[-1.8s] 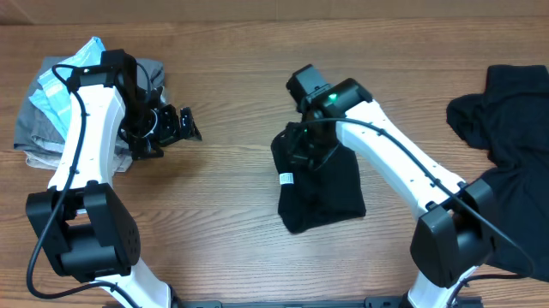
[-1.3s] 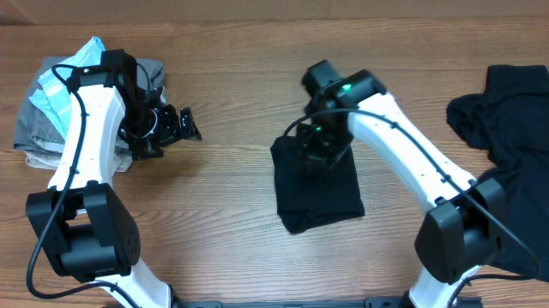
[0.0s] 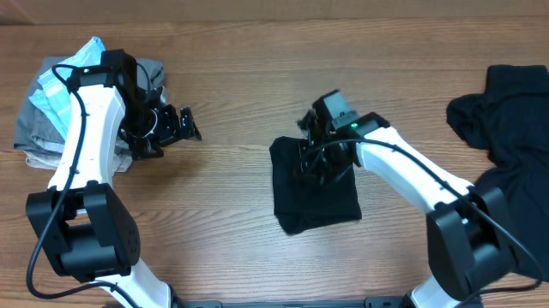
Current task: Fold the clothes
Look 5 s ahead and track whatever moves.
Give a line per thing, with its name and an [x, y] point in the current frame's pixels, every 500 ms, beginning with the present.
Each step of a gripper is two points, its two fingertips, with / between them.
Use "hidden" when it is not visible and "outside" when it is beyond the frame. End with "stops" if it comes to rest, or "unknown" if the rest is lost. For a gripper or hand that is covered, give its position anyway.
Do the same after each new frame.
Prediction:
robot's left gripper: [164, 154]/[200, 138] [164, 154]/[200, 138] [164, 154]/[200, 138] [164, 154]/[200, 138] [164, 133]/[197, 114] [228, 139]/[265, 130] [277, 168]/[320, 170] [265, 192]/[305, 188] [272, 191]/[305, 187] [284, 191]/[296, 189] [286, 186]/[287, 186]
robot's right gripper: [290, 175]/[290, 175] [288, 152]/[288, 152] [285, 151]/[290, 151] [311, 132]/[325, 133] [375, 131]/[412, 147] stops

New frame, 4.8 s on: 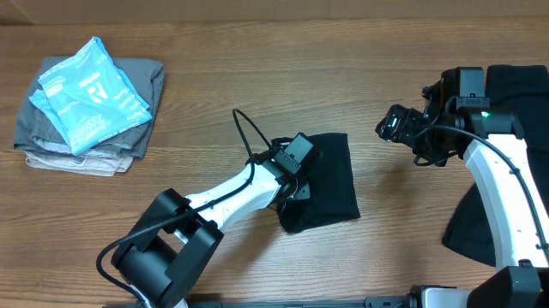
folded black garment: [317, 182] [300, 160] [233, 97] [145, 64] [85, 44] [77, 57] [84, 85] [80, 95] [77, 95] stops
robot's left gripper: [290, 190]/[291, 190] [276, 146]/[278, 146] [225, 77]/[226, 77] [116, 39]/[117, 39] [52, 27]/[53, 26] [58, 57]/[59, 56] [62, 99]/[70, 88] [52, 112]/[70, 76] [61, 88]/[61, 88] [98, 129]/[98, 129] [91, 66]/[107, 53]

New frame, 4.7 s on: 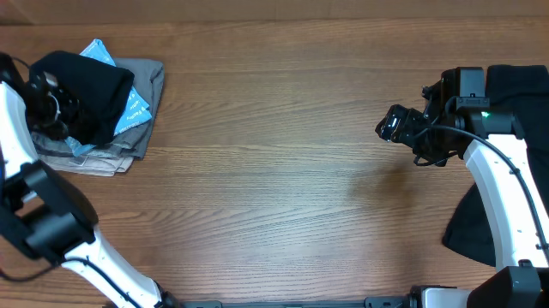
robot's left gripper: [96, 114]/[97, 114] [110, 60]/[152, 39] [128, 62]/[170, 43] stops
robot's right gripper: [376, 131]/[413, 147] [376, 131]/[413, 147] [376, 131]/[413, 147] [377, 130]/[413, 147] [394, 154]/[440, 153] [439, 279]/[489, 255] [410, 241]/[455, 227] [407, 189]/[454, 174] [389, 172]/[431, 162] [377, 179]/[421, 171] [376, 181]/[422, 169]

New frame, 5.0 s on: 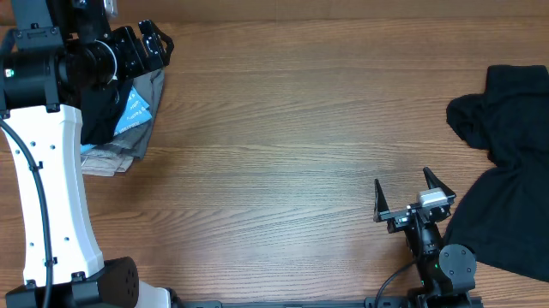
robot's left gripper: [128, 62]/[170, 43] [128, 62]/[170, 43] [127, 62]/[170, 43] [88, 75]/[147, 65] [108, 201]/[171, 212] [149, 215]/[197, 222] [142, 179]/[188, 180] [145, 180]/[190, 179] [150, 179]/[196, 183] stops

